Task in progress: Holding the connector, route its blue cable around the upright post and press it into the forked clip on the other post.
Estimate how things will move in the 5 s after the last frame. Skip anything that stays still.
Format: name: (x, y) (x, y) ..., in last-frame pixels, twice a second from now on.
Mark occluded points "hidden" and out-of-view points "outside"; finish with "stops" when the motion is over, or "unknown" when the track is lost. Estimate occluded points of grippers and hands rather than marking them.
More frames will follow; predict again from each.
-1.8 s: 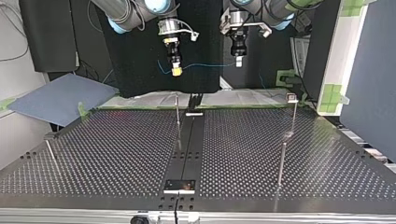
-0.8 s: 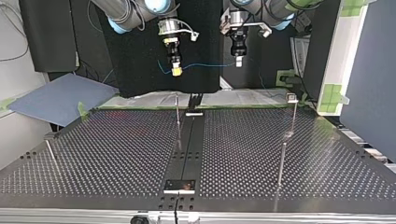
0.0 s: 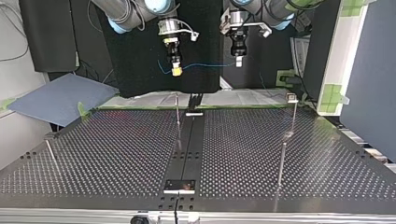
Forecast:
thin blue cable: (218, 66) (218, 66) (218, 66) (218, 66) (218, 66) (219, 65) (219, 60) (220, 57) (221, 58) (225, 66) (223, 80)
robot's left gripper: (238, 65) (238, 65) (238, 65) (238, 65) (238, 65) (240, 64) (239, 61) (240, 57) (240, 57) (246, 70) (252, 80)
robot's right gripper: (177, 71) (177, 71) (177, 71) (177, 71) (177, 71) (178, 68) (179, 62) (179, 60) (179, 60) (186, 68) (182, 78)

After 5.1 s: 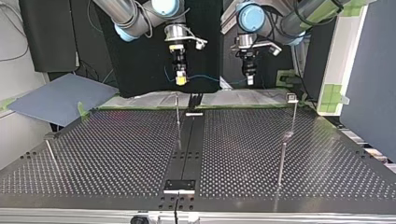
thin blue cable: (223, 83) (222, 86) (222, 88) (226, 92) (234, 101) (242, 111) (252, 119) (261, 132) (270, 143) (279, 156) (280, 165)
robot's left gripper: (250, 83) (248, 89) (246, 93) (254, 100) (272, 105) (286, 108) (297, 118) (311, 134) (333, 152) (349, 168) (350, 175)
robot's right gripper: (182, 80) (180, 84) (181, 84) (182, 91) (178, 102) (186, 113) (191, 125) (192, 136) (195, 143) (204, 151) (204, 157)

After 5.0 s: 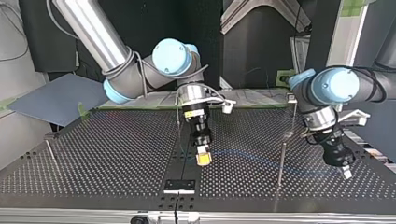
thin blue cable: (280, 165) (272, 165) (270, 163) (267, 162) (263, 161) (263, 160) (264, 159) (263, 158) (263, 157) (262, 153) (259, 149)
robot's left gripper: (350, 175) (324, 170) (319, 167) (308, 169) (294, 162) (288, 162) (296, 152) (305, 153) (312, 153) (310, 155) (306, 157)
robot's right gripper: (204, 157) (205, 154) (204, 151) (206, 150) (206, 149) (207, 148) (206, 147) (206, 144) (200, 136) (197, 124) (189, 117)

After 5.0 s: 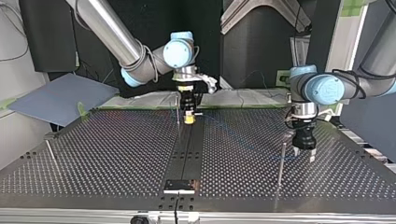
thin blue cable: (259, 149) (254, 144) (249, 141) (243, 139) (239, 132) (235, 124) (234, 121) (235, 120) stops
robot's right gripper: (189, 117) (174, 110) (153, 107) (138, 98) (137, 85) (141, 67) (141, 63) (144, 65) (148, 57) (147, 59) (145, 66)

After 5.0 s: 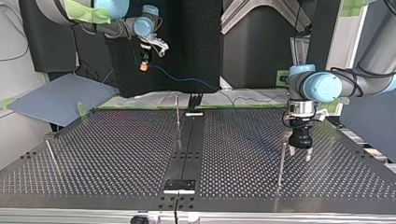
robot's left gripper: (301, 156) (299, 154) (292, 146) (303, 139) (323, 141) (340, 158) (324, 156) (307, 144) (303, 142) (301, 141) (307, 136)
robot's right gripper: (145, 66) (144, 73) (139, 84) (137, 87) (137, 85) (138, 86) stops

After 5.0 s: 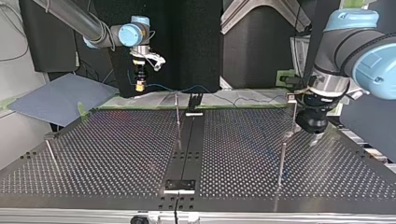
robot's left gripper: (307, 136) (306, 134) (303, 135) (307, 145) (289, 152) (262, 151) (244, 134) (244, 126) (254, 126) (276, 132) (282, 134)

